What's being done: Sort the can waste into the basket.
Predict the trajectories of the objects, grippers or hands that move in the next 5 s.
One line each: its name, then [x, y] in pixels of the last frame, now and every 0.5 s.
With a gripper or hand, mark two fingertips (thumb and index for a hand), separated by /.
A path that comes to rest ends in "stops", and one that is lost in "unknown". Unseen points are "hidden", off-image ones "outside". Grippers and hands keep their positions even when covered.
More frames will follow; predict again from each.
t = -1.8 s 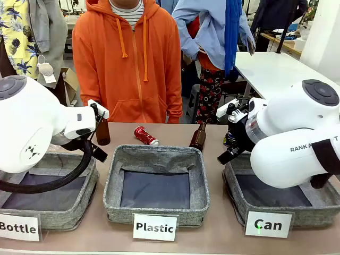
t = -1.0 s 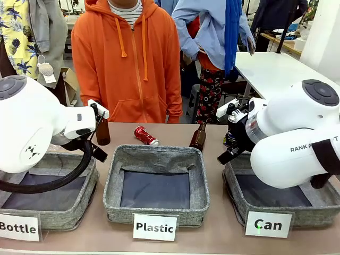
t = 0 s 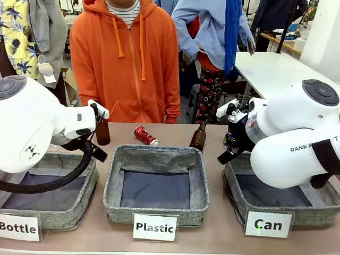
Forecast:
dark brown glass bottle: [101, 124] [101, 124] [101, 124] [101, 124] [101, 124] [101, 124] [101, 124] [77, 111] [62, 163] [65, 186] [67, 188]
hand on the left: outside outside outside [109, 116]/[105, 120] [110, 109]/[103, 117] [112, 115]/[105, 120] [110, 126]/[99, 127] [89, 113]/[72, 114] [76, 158]/[51, 167] [76, 180]/[48, 191] [92, 151]/[76, 159]
robot's left gripper: [103, 160]/[85, 148] [110, 138]/[92, 130] [1, 102]/[7, 116] outside outside outside [45, 108]/[30, 126] outside outside outside outside
robot's right gripper: [237, 147]/[219, 160] [236, 137]/[217, 140] [331, 102]/[327, 80] outside outside outside stops

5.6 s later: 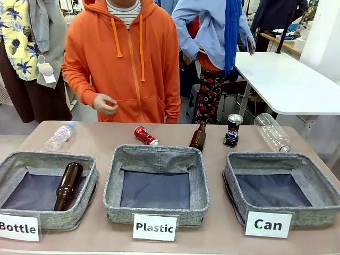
small plastic bottle with pink label: [60, 137] [60, 137] [60, 137] [60, 137] [60, 137] [60, 137] [60, 137] [64, 131] [91, 117] [126, 166] [136, 187]
hand on the left: [116, 103]/[117, 108] outside outside outside outside outside outside [78, 132]/[59, 131] [106, 114]/[83, 112] [137, 156]/[127, 162] [140, 172]/[132, 185]
robot's left gripper: outside [9, 111]/outside [104, 126]/[78, 129] [128, 107]/[102, 114] [129, 110]/[103, 117] [140, 117]/[113, 126] [55, 112]/[26, 123] outside outside outside [15, 85]/outside

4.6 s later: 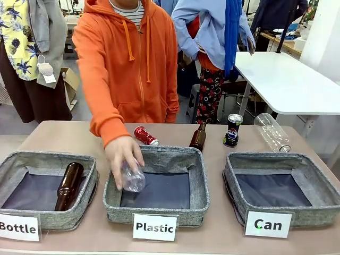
small plastic bottle with pink label: [133, 175] [137, 190] [147, 189] [141, 190] stops
hand on the left: [143, 165]/[136, 172] [140, 174]/[131, 189] [127, 117]/[123, 122] [116, 107]/[115, 111] outside outside outside outside outside outside outside
hand on the right: outside outside outside outside outside outside outside [190, 120]/[196, 122] [243, 109]/[251, 109] [256, 125]/[279, 118] [253, 125]/[274, 117]
robot's left gripper: outside [14, 85]/outside outside [18, 92]/outside [103, 111]/[73, 123] [112, 116]/[85, 126] [117, 119]/[88, 126] [142, 121]/[119, 117] [148, 120]/[129, 115] [154, 117]/[133, 119] [161, 120]/[140, 124]

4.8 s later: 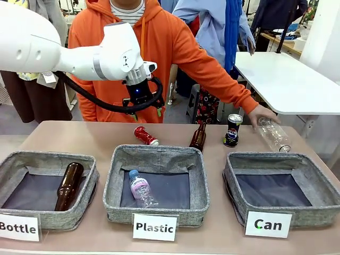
small plastic bottle with pink label: [142, 190] [142, 190] [142, 190] [142, 190] [141, 190] [132, 185] stops
large clear plastic bottle: [273, 133] [269, 122] [248, 95] [207, 122] [176, 168] [160, 185] [158, 187] stops
hand on the right: [255, 128]/[277, 122] [251, 120]/[270, 110] [235, 98]/[257, 84] [205, 109]/[225, 106] [179, 146]/[197, 147] [173, 151]/[195, 153] [174, 111]/[183, 112] outside outside outside outside
robot's left gripper: [159, 117]/[138, 121] [161, 112]/[141, 121] [165, 114]/[147, 127] [112, 95]/[92, 108] outside outside outside [33, 102]/[25, 119] [123, 118]/[100, 120] [154, 124]/[130, 126] [156, 124]/[133, 127]

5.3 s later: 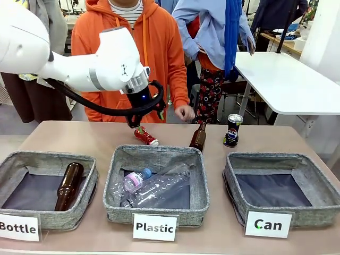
amber brown glass bottle: [198, 139] [198, 139] [198, 139] [195, 135] [172, 121] [137, 110] [112, 110] [71, 130] [37, 172] [36, 192] [38, 191]
hand on the left: outside outside outside outside [113, 111]/[113, 120] [119, 103]/[120, 114] [115, 103]/[114, 113] [77, 122]/[57, 133] [49, 172]/[20, 183] [50, 187]/[19, 197] [57, 158]/[35, 167]
hand on the right: [182, 118]/[187, 120] [188, 110]/[194, 111] [189, 133]/[201, 133] [186, 141]/[202, 143] [163, 121]/[179, 129] [131, 103]/[143, 117] [110, 98]/[117, 114] [139, 106]/[144, 118] [162, 122]/[170, 125] [172, 124]/[176, 127] outside
robot's left gripper: [161, 121]/[141, 132] [156, 109]/[143, 125] [126, 102]/[106, 117] [126, 102]/[106, 117] [117, 104]/[94, 117] [87, 75]/[66, 95] outside outside outside outside outside

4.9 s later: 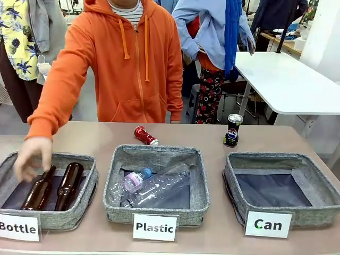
hand on the left: [46, 171]/[20, 180] [98, 109]/[94, 114] outside outside outside outside outside outside outside outside outside
robot's left gripper: outside outside [58, 55]/[38, 78] [132, 88]/[110, 104] [156, 105]/[134, 117] [153, 102]/[132, 115] [152, 115]/[133, 129] [162, 120]/[144, 132] [163, 124]/[145, 135] [164, 127]/[146, 137] [159, 130]/[142, 139]

